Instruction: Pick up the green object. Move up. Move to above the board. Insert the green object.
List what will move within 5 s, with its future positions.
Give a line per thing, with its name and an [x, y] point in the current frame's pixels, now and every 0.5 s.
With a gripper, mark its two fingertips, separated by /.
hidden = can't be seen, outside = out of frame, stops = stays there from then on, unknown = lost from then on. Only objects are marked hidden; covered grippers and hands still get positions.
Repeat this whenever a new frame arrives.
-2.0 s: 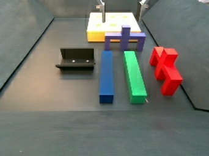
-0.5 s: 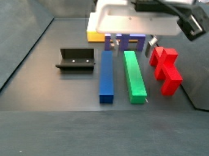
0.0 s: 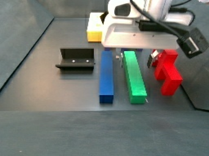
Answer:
green rectangular bar: [135, 77] [135, 77] [135, 77] [135, 77] [136, 77] [137, 76] [136, 75] [139, 71] [143, 50] [160, 15] hidden
gripper: [121, 66]/[147, 66] [121, 68]/[147, 69] [121, 70]/[147, 71] [120, 69]/[146, 70] [127, 69]/[139, 69] [129, 69]/[140, 70] [128, 67]/[139, 67] [130, 65]/[142, 65] [134, 41]/[147, 42] outside outside

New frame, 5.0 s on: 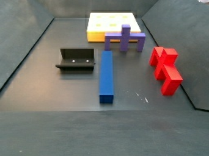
green rectangular bar: hidden hidden hidden hidden hidden [115, 6] [118, 14] [120, 16] [121, 18] stops
gripper: outside outside outside outside outside outside [114, 10]/[122, 10] [115, 11]/[123, 11] [116, 13]/[124, 12] stops

